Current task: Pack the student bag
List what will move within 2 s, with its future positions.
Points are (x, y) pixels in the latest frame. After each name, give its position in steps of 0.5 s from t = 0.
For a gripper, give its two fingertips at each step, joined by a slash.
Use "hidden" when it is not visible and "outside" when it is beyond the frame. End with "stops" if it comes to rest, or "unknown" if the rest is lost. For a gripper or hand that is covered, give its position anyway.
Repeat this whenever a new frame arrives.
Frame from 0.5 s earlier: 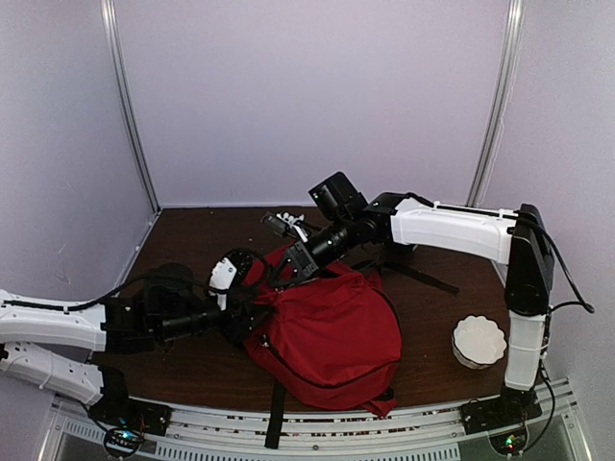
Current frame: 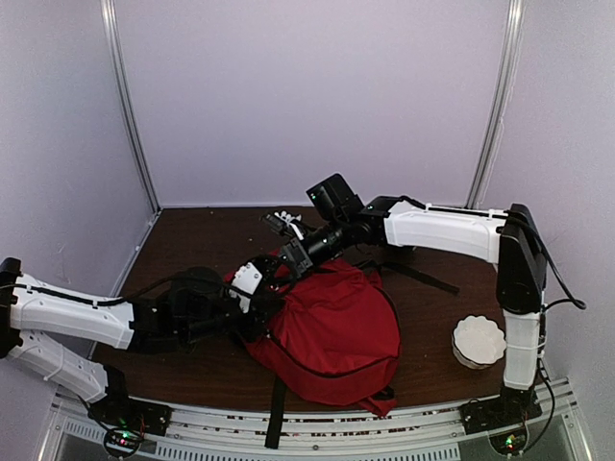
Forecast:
robot's left gripper: (278, 296)/(282, 301) (268, 298)/(269, 299) (258, 307)/(259, 308) (232, 269)/(258, 290) (164, 177)/(203, 191)
robot's right gripper: (265, 279)/(265, 279) (284, 270)/(284, 270) (336, 250)/(336, 250) (352, 203)/(357, 203) (432, 164)/(450, 156)

